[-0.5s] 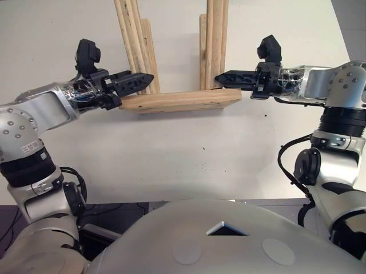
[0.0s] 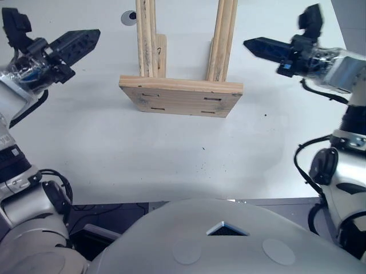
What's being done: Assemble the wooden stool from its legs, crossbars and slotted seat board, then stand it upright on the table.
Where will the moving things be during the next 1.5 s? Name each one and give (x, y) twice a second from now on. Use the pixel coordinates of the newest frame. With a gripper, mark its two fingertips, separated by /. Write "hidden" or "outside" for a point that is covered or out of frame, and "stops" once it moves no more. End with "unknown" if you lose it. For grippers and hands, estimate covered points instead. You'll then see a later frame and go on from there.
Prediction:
wooden stool: (182, 66) (182, 66) (183, 69) (168, 32)
left gripper: (97, 34)/(100, 31) (124, 91)/(138, 111) (141, 92)/(154, 107) outside
right gripper: (245, 45)/(243, 43) (240, 100)/(235, 115) (225, 100)/(220, 113) (241, 45)/(240, 40)

